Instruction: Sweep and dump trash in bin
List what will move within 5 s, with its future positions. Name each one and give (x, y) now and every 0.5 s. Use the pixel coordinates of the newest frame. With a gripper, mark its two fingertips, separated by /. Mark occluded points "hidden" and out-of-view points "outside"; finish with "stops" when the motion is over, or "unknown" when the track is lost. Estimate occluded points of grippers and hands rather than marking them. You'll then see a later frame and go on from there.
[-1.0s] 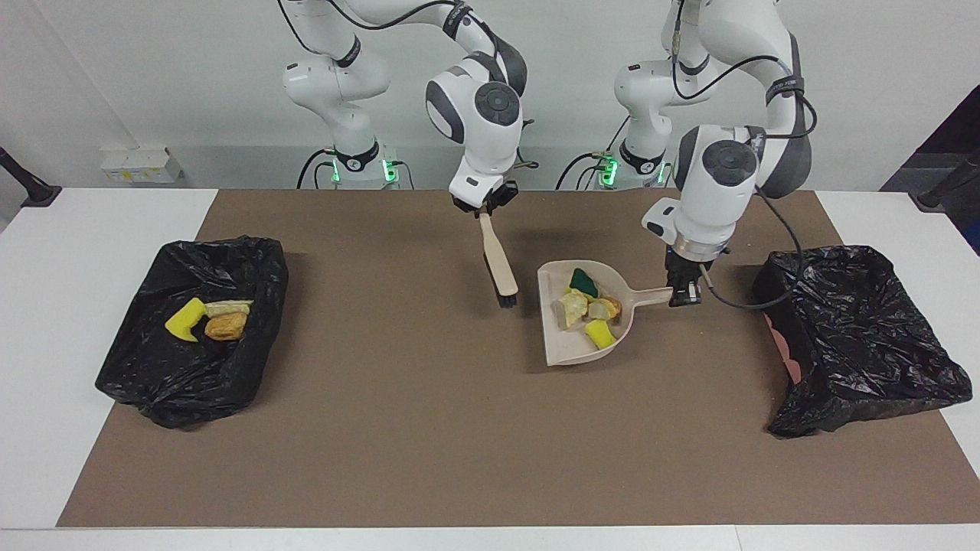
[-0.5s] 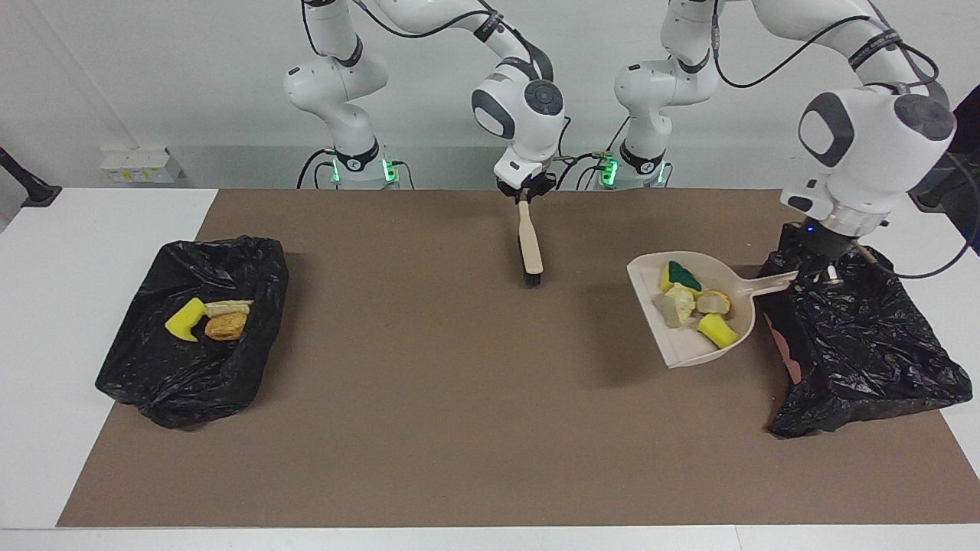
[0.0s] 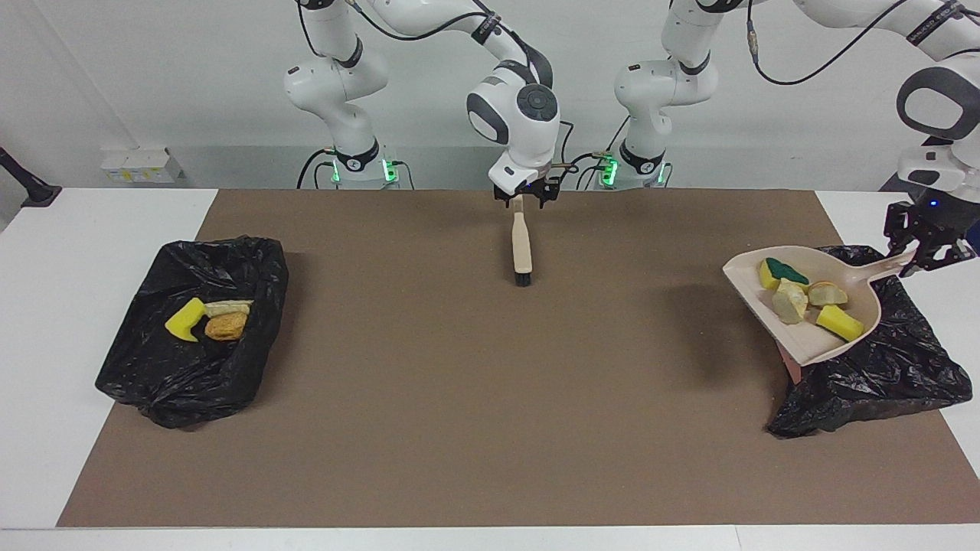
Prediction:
beige dustpan: (808, 302) (887, 297) (912, 289) (929, 286) (942, 280) (928, 268) (845, 287) (720, 316) (644, 345) (575, 370) (550, 378)
green and yellow sponge piece: (781, 274) (855, 271) (887, 262) (900, 262) (885, 275) (850, 282) stops
yellow sponge piece: (839, 323) (926, 314) (934, 308) (869, 312) (839, 331) stops
croissant piece: (789, 302) (867, 297) (882, 289) (839, 298) (822, 294) stops
golden bread piece: (827, 294) (907, 285) (928, 277) (897, 295) (866, 324) stops
robot's left gripper: (895, 261)/(909, 273) (969, 245)/outside outside outside outside outside (931, 215)/(946, 228) (768, 237)/(783, 246) (659, 260)/(676, 265) (564, 294)/(579, 296) (541, 300)/(555, 301)
robot's right gripper: (508, 206)/(539, 207) (480, 200)/(522, 200) (410, 204)/(457, 200) (335, 208)/(387, 205) (248, 204)/(303, 202) (229, 192)/(284, 195) stops

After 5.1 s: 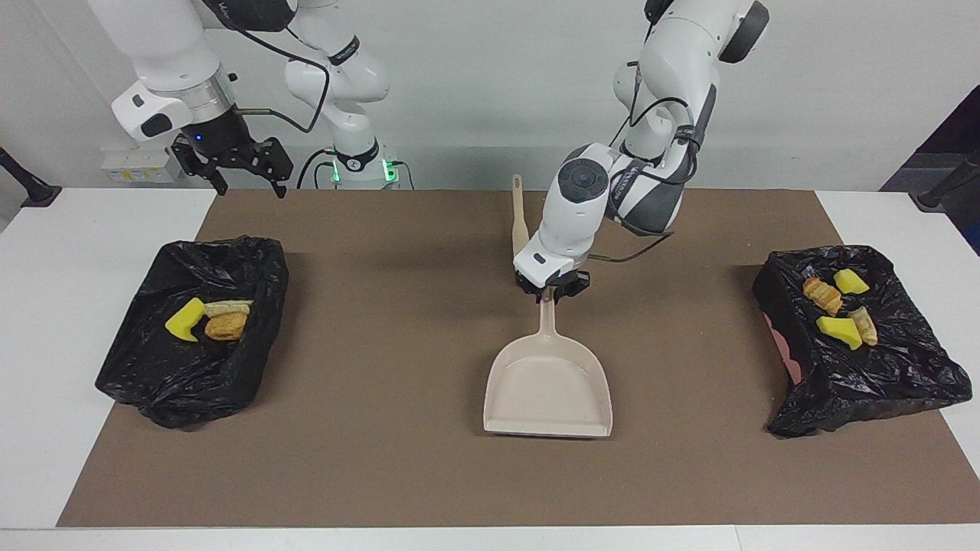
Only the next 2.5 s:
robot's left gripper: (539, 301)/(553, 302) (534, 308)/(549, 309) (555, 301)/(598, 303) (664, 260)/(713, 266) (744, 212)/(799, 217) (773, 177)/(829, 181)

